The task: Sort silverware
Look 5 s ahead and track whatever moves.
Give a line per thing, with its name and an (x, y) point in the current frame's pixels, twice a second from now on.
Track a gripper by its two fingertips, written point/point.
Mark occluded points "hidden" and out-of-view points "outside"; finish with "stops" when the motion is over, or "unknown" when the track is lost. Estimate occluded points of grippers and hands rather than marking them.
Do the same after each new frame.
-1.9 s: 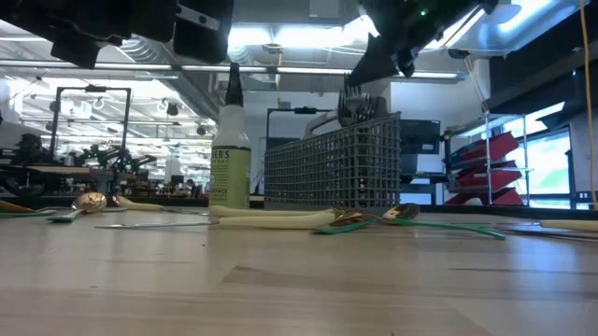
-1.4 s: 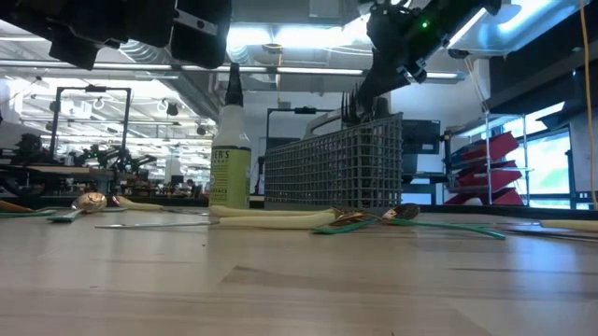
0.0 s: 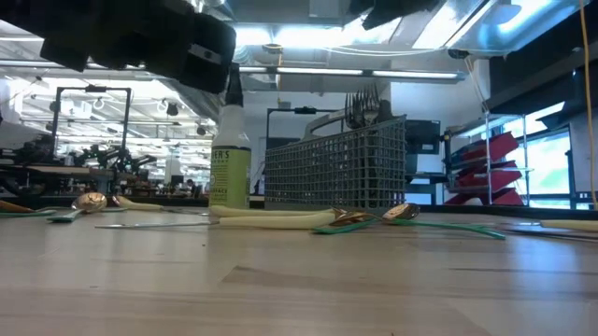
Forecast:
robot's left gripper: (179, 24)/(145, 8) (233, 124)/(216, 124) (221, 128)/(201, 127) (217, 134)/(198, 133) (229, 123)/(215, 120) (204, 80)/(203, 76) (202, 108)/(210, 104) (201, 115)/(215, 106) (217, 116)/(233, 111) (230, 135)/(247, 127) (242, 129)/(261, 121)
robot's right gripper: (348, 16)/(360, 30) (331, 93)/(350, 89) (327, 143)/(342, 134) (386, 149)/(391, 145) (426, 130)/(431, 127) (451, 96)/(467, 95) (430, 98)/(470, 93) (424, 93)/(464, 88) stops

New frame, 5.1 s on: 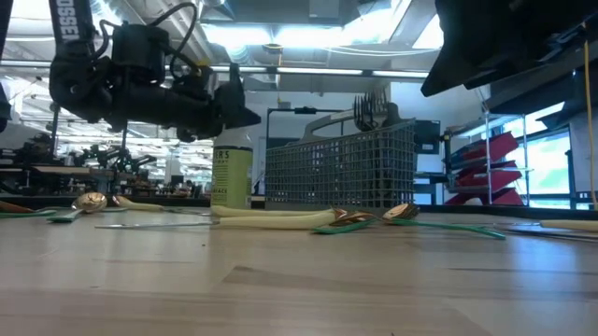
spray bottle with green label: (233, 139) (231, 139) (221, 142) (205, 146) (178, 150) (161, 152) (160, 152) (159, 152) stops
robot's left gripper: (242, 128)/(260, 121) (242, 133)/(253, 130) (236, 130)/(246, 129) (214, 134)/(225, 135) (181, 139)/(193, 141) (165, 143)/(177, 144) (163, 144)/(179, 146) (160, 148)/(181, 150) (158, 145)/(179, 145) (158, 145)/(179, 145) (155, 139)/(176, 141)
robot's right gripper: (424, 93)/(464, 88) (424, 93)/(464, 88) (429, 98)/(468, 91) (429, 98)/(469, 91) (434, 107)/(473, 98) (435, 117)/(475, 109) stops

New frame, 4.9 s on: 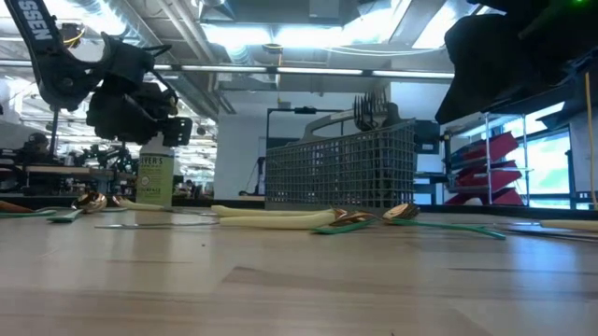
robot's left gripper: (156, 139)/(177, 142) (155, 137)/(177, 140) (141, 126)/(165, 132) (152, 120)/(177, 125) (168, 110)/(191, 116) (219, 129)/(215, 124) (224, 129)/(212, 114) (228, 160)/(218, 161) (250, 175)/(238, 177) (255, 204)/(239, 209) (254, 213)/(235, 215)

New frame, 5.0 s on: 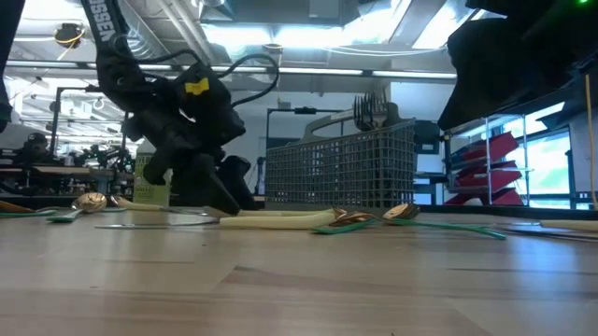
cream-handled knife: (293, 214) (291, 214) (291, 214) (291, 214) (286, 212) (266, 201) (246, 191) (238, 153) (264, 60) (290, 13) (305, 13)
robot's left gripper: (254, 213)/(235, 215) (227, 212)/(212, 217) (241, 198)/(226, 203) (251, 222)/(237, 228) (242, 224)/(232, 228) (237, 228)/(235, 229) (224, 223)/(221, 224) (194, 166)/(189, 162) (232, 73)/(229, 68) (271, 19)/(271, 12) (277, 46)/(278, 43)
robot's right gripper: (441, 127)/(479, 117) (441, 127)/(479, 117) (440, 126)/(479, 116) (439, 127)/(478, 117) (439, 127)/(478, 117) (439, 127)/(478, 117) (441, 129)/(479, 118) (442, 132)/(480, 120) (442, 132)/(479, 120) (398, 71)/(439, 84) (359, 58)/(402, 75)

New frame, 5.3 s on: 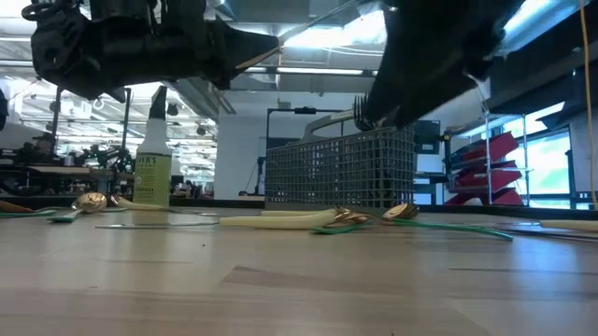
cream-handled knife: (312, 22) (312, 21) (305, 14) (291, 5) (271, 2) (262, 1) stops
robot's left gripper: (277, 47)/(278, 44) (277, 46)/(277, 43) (276, 38)/(276, 34) (274, 24)/(273, 19) outside outside outside outside stops
robot's right gripper: (366, 119)/(392, 127) outside outside/(334, 28) outside/(323, 15) outside/(299, 10) outside outside outside outside outside outside

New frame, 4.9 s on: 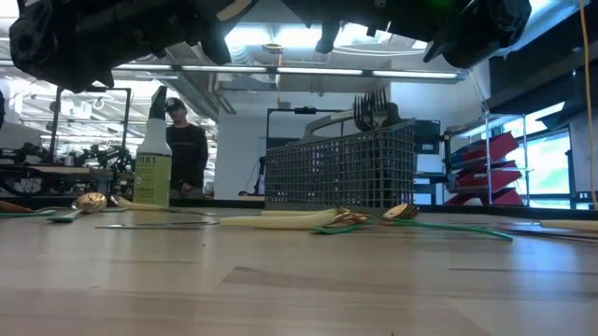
cream-handled knife: (263, 1) (261, 1) hidden hidden hidden (334, 53) (345, 77) (335, 99) stops
robot's left gripper: outside outside outside (271, 14)/(269, 5) (273, 23)/(270, 15) (274, 44)/(272, 37) (274, 45)/(272, 37) (284, 79)/(286, 75) (306, 93)/(310, 92) (316, 115)/(319, 116) (330, 128)/(334, 129)
robot's right gripper: outside outside outside outside outside (322, 67)/(324, 69) (335, 89)/(337, 91) (325, 96)/(328, 96) (328, 93)/(331, 93) stops

